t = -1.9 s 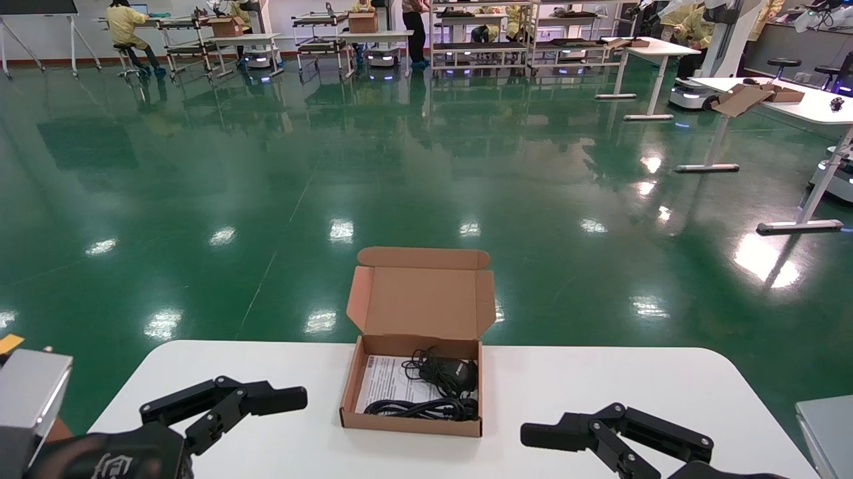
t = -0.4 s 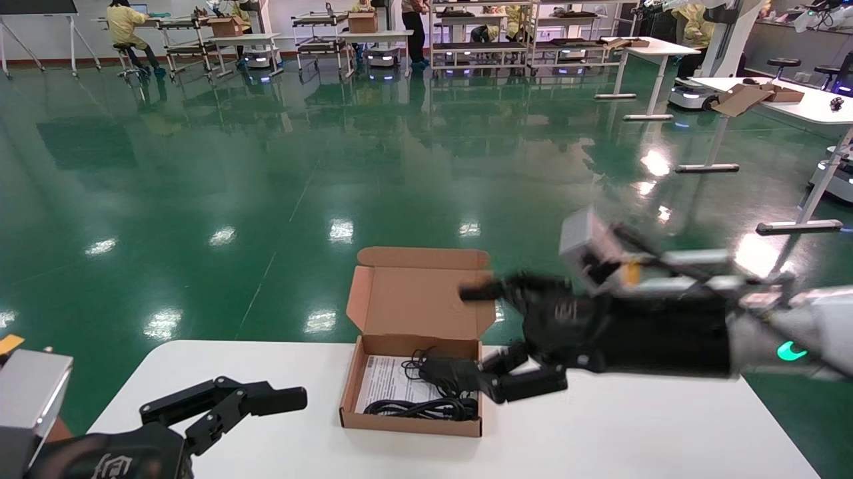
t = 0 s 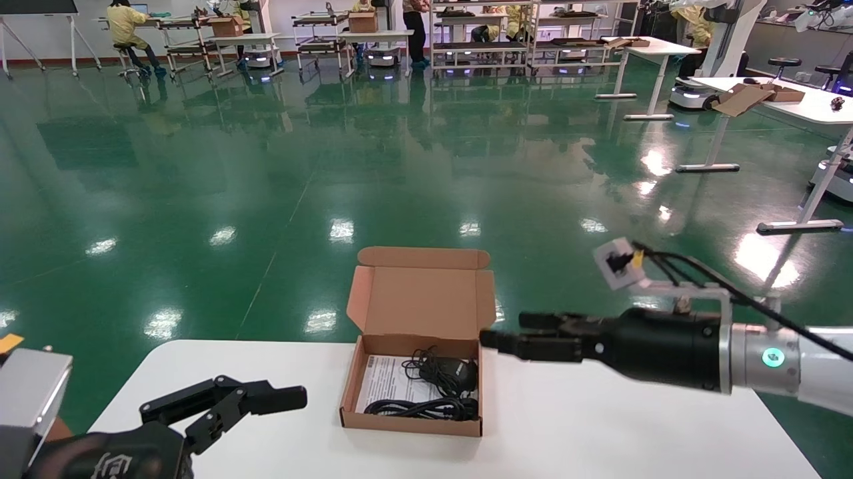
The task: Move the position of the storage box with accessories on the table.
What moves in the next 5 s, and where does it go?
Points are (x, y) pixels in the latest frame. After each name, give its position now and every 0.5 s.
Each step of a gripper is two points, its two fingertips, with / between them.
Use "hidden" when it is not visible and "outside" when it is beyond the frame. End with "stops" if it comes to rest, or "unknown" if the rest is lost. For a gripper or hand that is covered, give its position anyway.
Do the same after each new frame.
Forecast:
robot's right gripper: (483, 346)/(511, 327) (483, 327)/(515, 308) (471, 323)/(509, 311) (469, 331)/(509, 324) (462, 370)/(503, 365) (465, 397)/(506, 392) (469, 403)/(509, 400) (468, 405)/(504, 402) (472, 406)/(494, 404) (485, 407)/(492, 406) (492, 396)/(494, 396)

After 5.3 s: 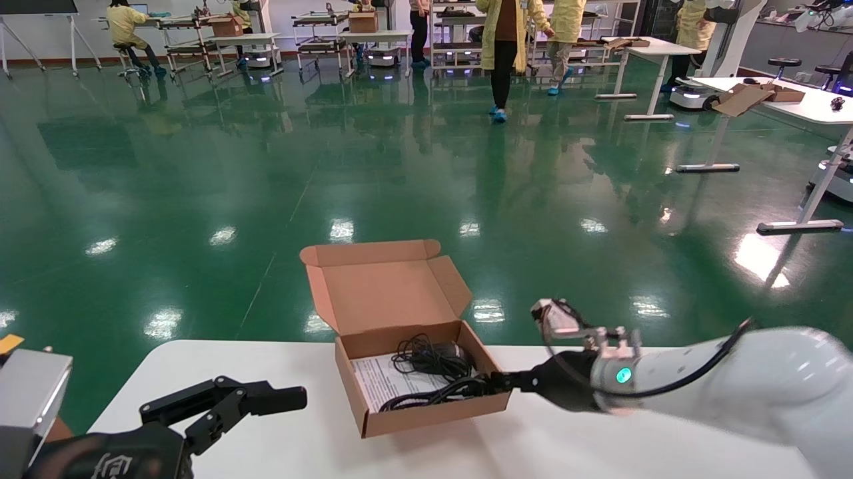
open cardboard box with cables and adapter: (401, 338) (437, 313) (549, 279) (632, 296) (687, 315) (718, 339) (715, 365) (710, 376) (697, 374) stops
robot's right gripper: (495, 385)/(498, 385) (556, 344)/(558, 344) (657, 329)/(660, 329) (753, 342)/(756, 341) (827, 353)/(831, 354) (841, 396)/(845, 396) (834, 429)/(838, 430) (826, 442)/(829, 442) (811, 438)/(816, 438) (809, 420)/(827, 421) (789, 371)/(831, 375)

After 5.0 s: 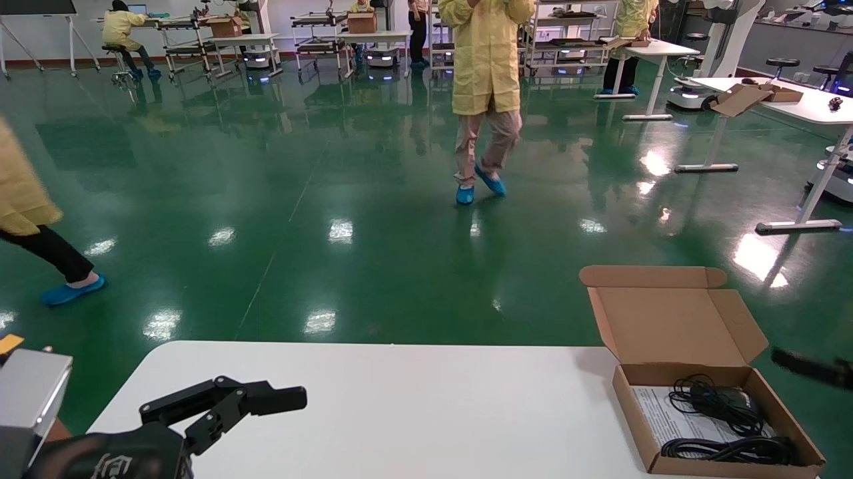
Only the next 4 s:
robot's right gripper: (789, 371)/(831, 375) (777, 359)/(832, 366) (701, 348)/(747, 348) (624, 347)/(657, 332) (570, 386)/(593, 344) outside/(546, 424) outside outside outside/(536, 478)

